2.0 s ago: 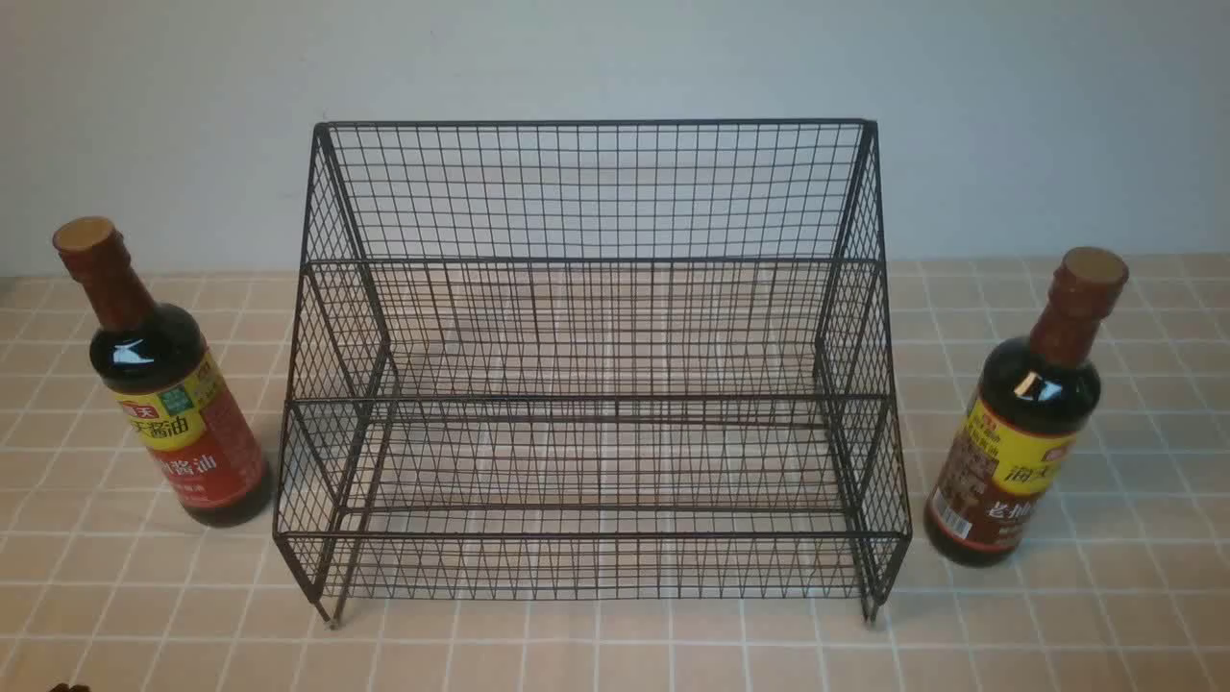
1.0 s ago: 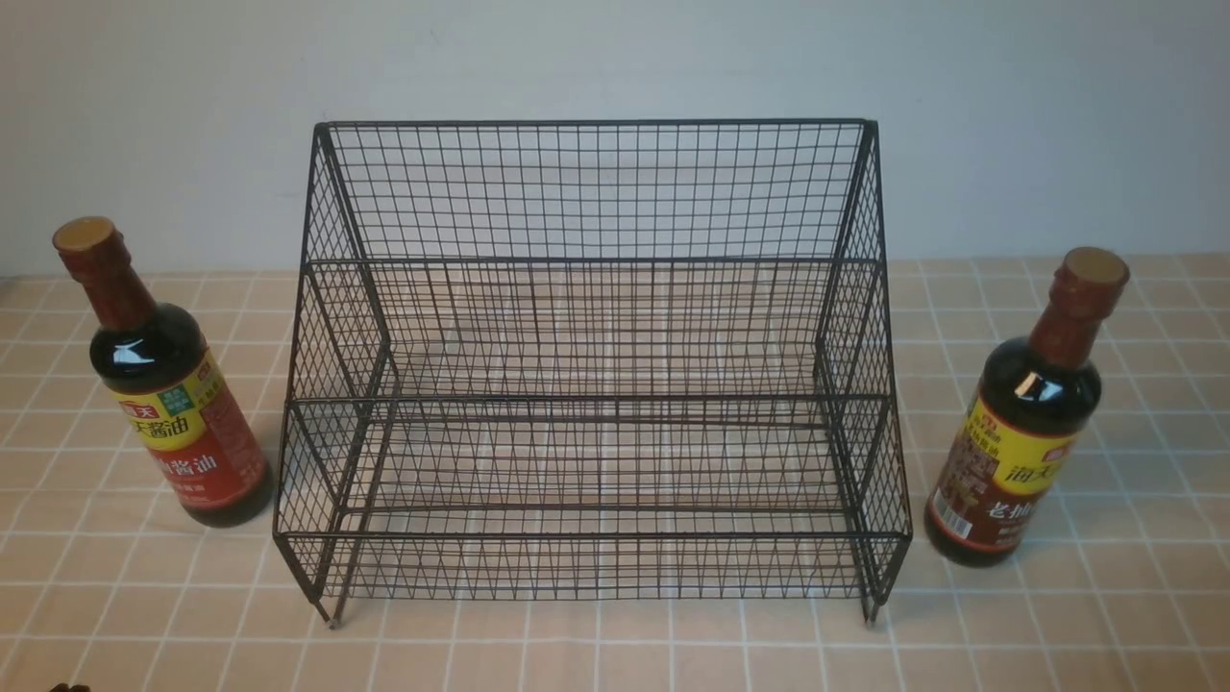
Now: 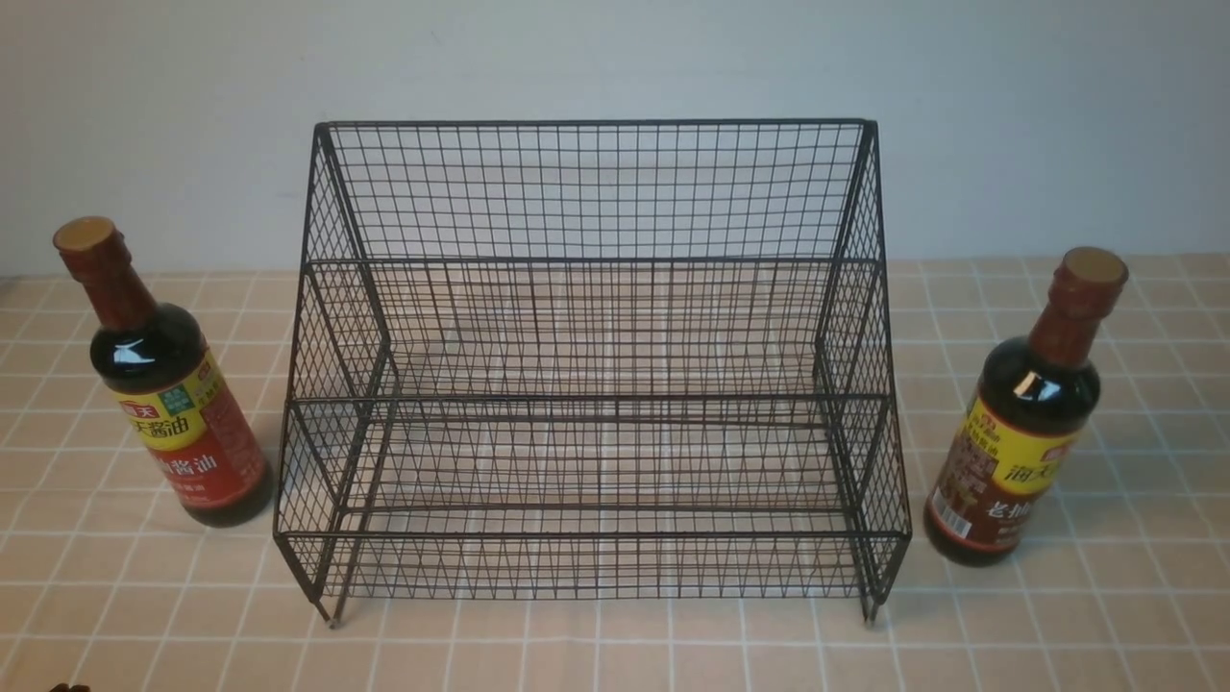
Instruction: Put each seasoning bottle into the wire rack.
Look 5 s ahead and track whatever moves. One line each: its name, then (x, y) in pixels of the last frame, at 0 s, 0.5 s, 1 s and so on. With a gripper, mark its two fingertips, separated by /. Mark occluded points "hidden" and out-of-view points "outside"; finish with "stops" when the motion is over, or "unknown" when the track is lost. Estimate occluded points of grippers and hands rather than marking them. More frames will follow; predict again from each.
brown-label soy sauce bottle: (1021, 421) (1021, 421) (1021, 421) (1029, 412) (1070, 367) (1110, 322) (1086, 174) (817, 200) (751, 254) (735, 338) (733, 338)
robot's right gripper: outside outside (1089, 356)/(1196, 351) (1047, 336)/(1152, 324) (1023, 333)/(1074, 320) (1096, 244)/(1157, 228) outside (775, 9)/outside (715, 143)/(763, 123) (700, 247)/(743, 228) (753, 194)/(841, 156)

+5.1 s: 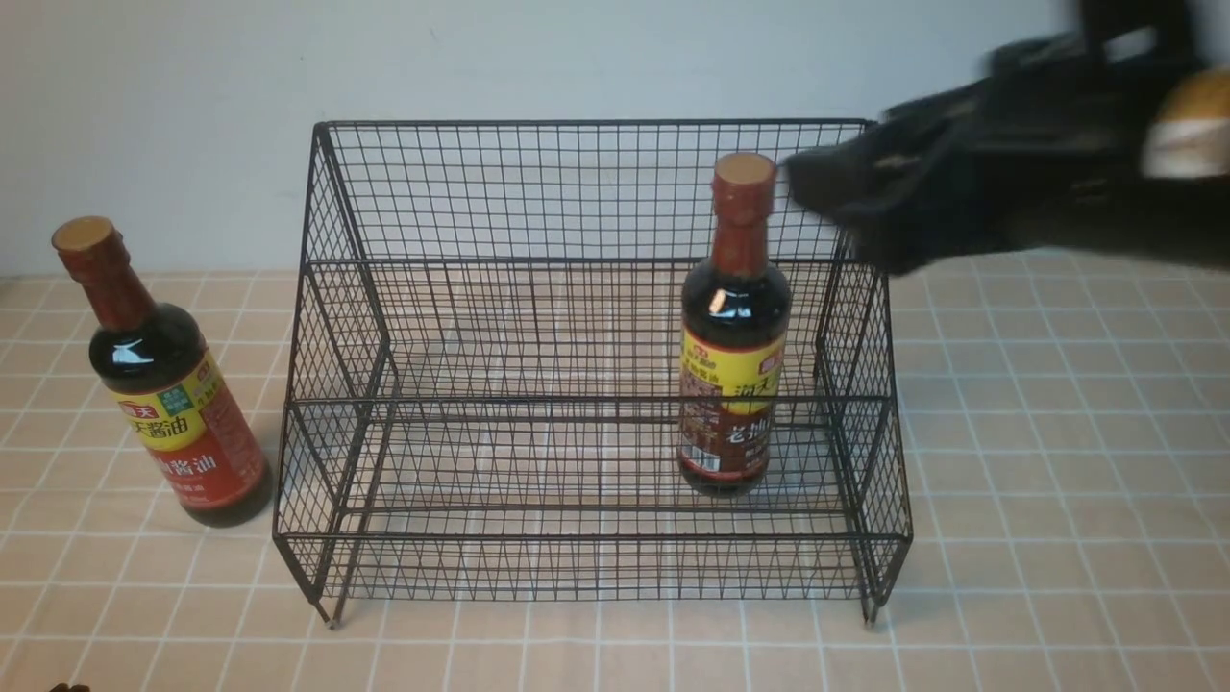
robot's left gripper: outside outside outside outside outside outside outside outside outside outside/(71, 296) (46, 266)/(159, 254)
robot's right gripper: (817, 168)/(905, 129) outside outside outside outside stops

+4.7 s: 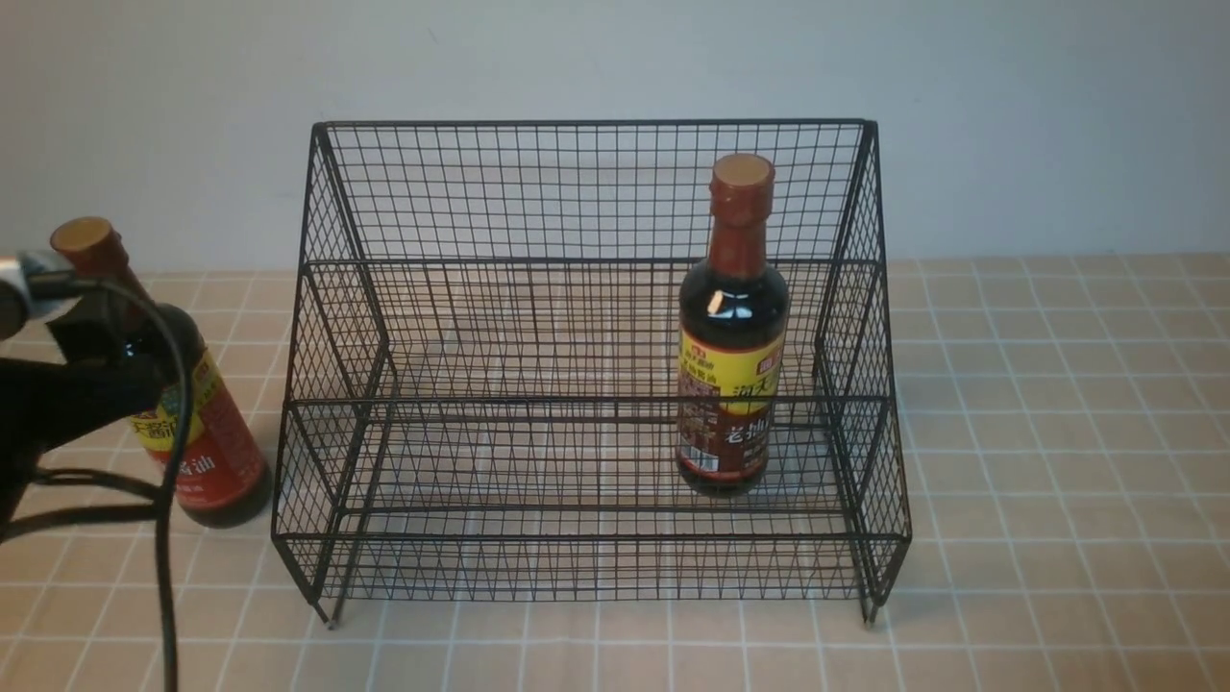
red-label soy sauce bottle: (169, 388) (169, 388) (167, 388) (158, 390) (234, 294) (309, 209) (365, 285) (401, 332) (411, 336) stops
robot's left gripper: outside/(115, 282) (57, 269)/(166, 252) (84, 267)/(147, 258) (104, 231)/(155, 230) outside outside/(341, 0) (368, 93)/(417, 107) (385, 192)/(428, 194) (365, 169)/(436, 173) (349, 176)/(392, 185) (323, 417)/(323, 417)

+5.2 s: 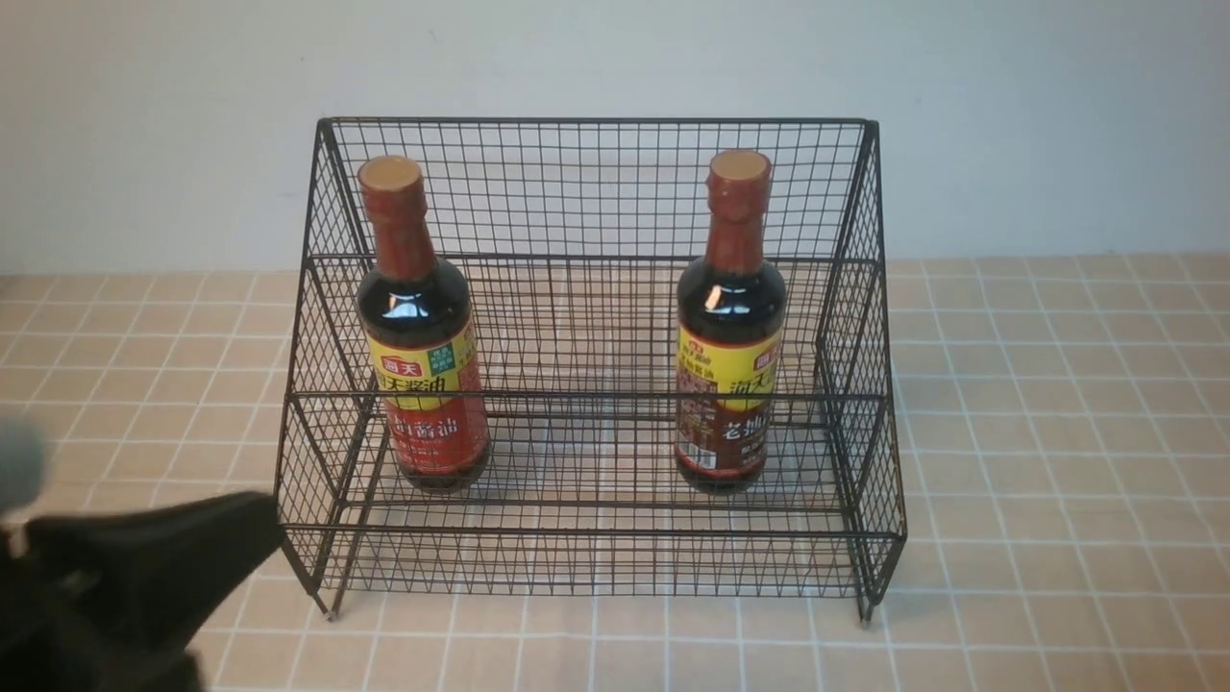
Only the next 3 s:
robot's left gripper: (270, 513)/(270, 513) (158, 539)/(158, 539) (99, 556)/(99, 556) outside stops

